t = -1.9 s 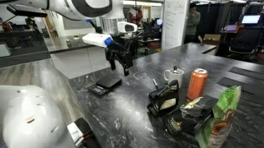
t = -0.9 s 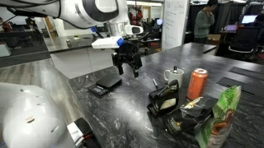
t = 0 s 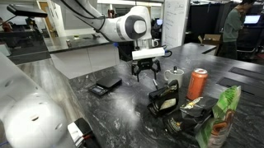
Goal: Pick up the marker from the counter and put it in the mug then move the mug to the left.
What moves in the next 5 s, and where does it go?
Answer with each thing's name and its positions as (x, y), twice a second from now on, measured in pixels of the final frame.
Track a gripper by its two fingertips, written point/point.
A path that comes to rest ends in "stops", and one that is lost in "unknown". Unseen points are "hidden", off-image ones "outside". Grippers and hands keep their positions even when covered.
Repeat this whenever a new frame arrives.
black and white marker: (156, 85) (156, 85) (156, 85) (156, 85) (156, 85) (157, 85) (159, 85) (156, 84) (154, 72) (152, 60) (155, 49)
gripper: (155, 78)/(139, 81) (156, 80)/(142, 83) (162, 81)/(149, 82) (162, 81)/(150, 82) (162, 82)/(150, 84) (161, 84)/(155, 84) (160, 84)/(158, 84) (157, 84)/(156, 84) (152, 73)/(151, 73) (153, 60)/(152, 60) (157, 49)/(155, 49)

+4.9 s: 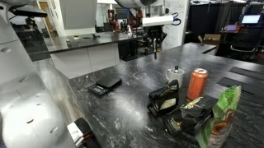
black and white marker: (155, 49) (156, 48) (161, 44) (168, 50) (176, 55) (178, 66) (177, 72) (177, 74) stops
gripper: (156, 50)/(154, 51) (157, 49)/(156, 49) (163, 44)/(162, 45) (175, 44)/(173, 45) (179, 54)/(177, 53) (181, 61)/(179, 61) (181, 67)/(179, 66) (182, 68)/(177, 67) (185, 67)/(173, 64) (179, 65)/(165, 61) (169, 62)/(155, 58)

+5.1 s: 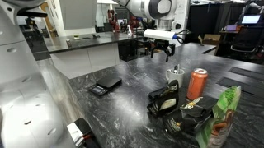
black and white marker: (177, 74) (177, 74) (177, 74) (177, 74) (177, 74) (177, 74) (177, 74) (179, 73) (173, 72) (159, 70) (151, 67)
white mug: (176, 77) (176, 77) (176, 77) (176, 77) (176, 77) (176, 77) (176, 77) (177, 77) (171, 77) (158, 73) (149, 71)
marker with black cap: (176, 74) (176, 74) (176, 74) (176, 74) (176, 74) (176, 74) (176, 74) (177, 74) (171, 73) (158, 70) (149, 68)
gripper: (167, 61)/(153, 58) (169, 62)/(154, 61) (170, 63)/(157, 65) (170, 63)/(158, 65) (173, 64)/(163, 67) (173, 68)/(164, 72) (173, 73)/(167, 75) (172, 74)/(170, 75) (167, 74)/(166, 74) (154, 71)/(152, 72) (145, 70)/(144, 70)

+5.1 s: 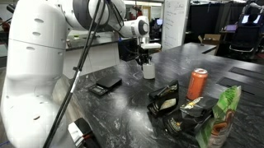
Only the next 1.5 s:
black and white marker: (150, 67) (147, 68) (146, 69) (145, 69)
white mug: (148, 71) (146, 71) (144, 72) (143, 72)
marker with black cap: (148, 67) (145, 69) (144, 69) (143, 69)
gripper: (145, 70)/(143, 70) (143, 69)/(141, 70) (142, 69)/(138, 69) (144, 60)/(134, 61)

